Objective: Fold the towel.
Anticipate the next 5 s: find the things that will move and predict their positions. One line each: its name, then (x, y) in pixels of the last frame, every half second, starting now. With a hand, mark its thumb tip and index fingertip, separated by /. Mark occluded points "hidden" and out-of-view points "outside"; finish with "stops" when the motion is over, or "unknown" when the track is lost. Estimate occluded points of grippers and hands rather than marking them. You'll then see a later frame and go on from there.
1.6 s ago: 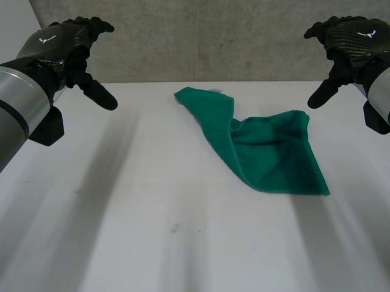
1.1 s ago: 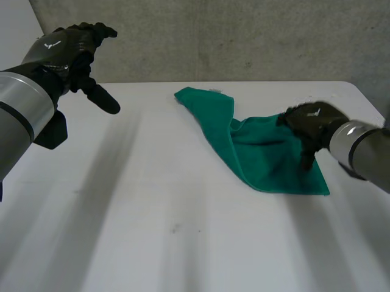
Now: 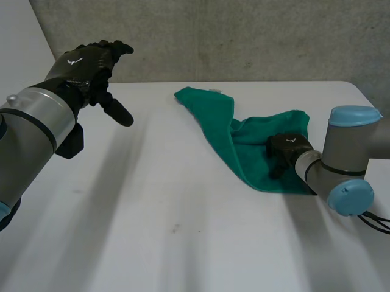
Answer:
green towel: (256, 145) (256, 145) (256, 145) (256, 143) (255, 139) (255, 135) (239, 143) (225, 152) (219, 157) (210, 109) (189, 40)
left robot hand: (130, 123)/(132, 50) (141, 129)/(144, 59) (151, 136)/(157, 68) (161, 140)/(169, 76) (170, 142)/(182, 81) (178, 144)/(195, 87) (166, 152)/(177, 118) (158, 161)/(167, 138) (164, 172)/(179, 129) (150, 134)/(166, 102) (114, 54)/(119, 33)
right robot hand: (274, 176)/(269, 154) (267, 182)/(262, 156) (260, 187)/(255, 158) (257, 182)/(251, 152) (261, 160)/(252, 136) (265, 138)/(253, 120) (270, 127)/(258, 111) (268, 120)/(256, 103) (256, 114)/(241, 94) (262, 77)/(250, 58) (275, 29)/(269, 14)

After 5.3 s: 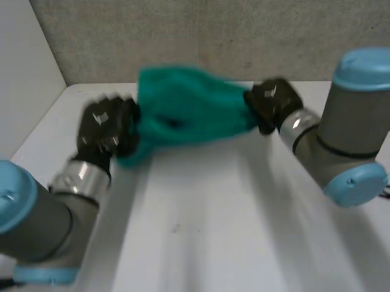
green towel: (192, 110) (195, 178) (190, 179) (194, 177) (198, 175) (201, 171) (202, 154) (200, 152) (196, 164) stops
left robot hand: (132, 145)/(136, 123) (147, 201)/(156, 153) (132, 178)/(148, 144) (119, 168)/(130, 140) (105, 158)/(113, 137) (97, 148)/(100, 132) (105, 139)/(106, 126) (109, 157)/(114, 129) (112, 193)/(126, 144) (123, 193)/(140, 154) (134, 192)/(155, 163)
right robot hand: (263, 129)/(252, 111) (270, 172)/(258, 155) (279, 181)/(267, 163) (291, 185)/(273, 165) (303, 188)/(280, 168) (309, 188)/(284, 167) (295, 174)/(276, 152) (286, 173)/(271, 150) (284, 184)/(270, 162) (284, 188)/(269, 165) (284, 191)/(268, 167)

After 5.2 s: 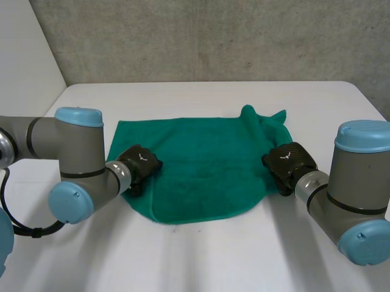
green towel: (197, 165) (197, 165) (200, 163) (205, 159) (205, 162) (205, 163) (203, 162) (202, 158) (204, 160) (214, 172) (224, 184)
left robot hand: (139, 192)/(160, 167) (132, 191)/(148, 169) (107, 179)/(119, 159) (70, 150)/(75, 135) (67, 151)/(71, 137) (70, 155)/(74, 141) (71, 157)/(74, 142) (72, 159)/(75, 143) (74, 160)/(77, 145) (80, 158)/(83, 143) (87, 156)/(89, 141)
right robot hand: (284, 192)/(268, 169) (284, 192)/(268, 168) (297, 192)/(282, 162) (318, 193)/(303, 153) (305, 198)/(290, 171) (301, 201)/(288, 175) (299, 187)/(287, 169) (303, 179)/(291, 163) (308, 176)/(295, 161) (316, 166)/(303, 151) (324, 157)/(311, 142)

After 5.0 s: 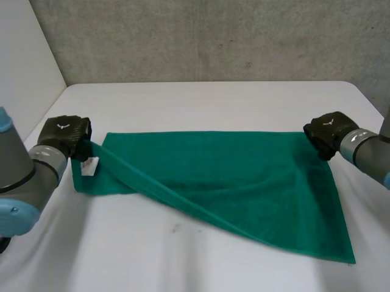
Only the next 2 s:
green towel: (224, 184) (223, 180) (219, 174) stops
left robot hand: (87, 156)/(89, 141) (91, 144)/(93, 129) (90, 131)/(91, 115) (88, 132)/(89, 116) (87, 133)/(88, 117)
right robot hand: (324, 157)/(311, 142) (296, 218)/(278, 180) (275, 240)/(260, 208) (296, 228)/(286, 211) (308, 235)/(297, 220)

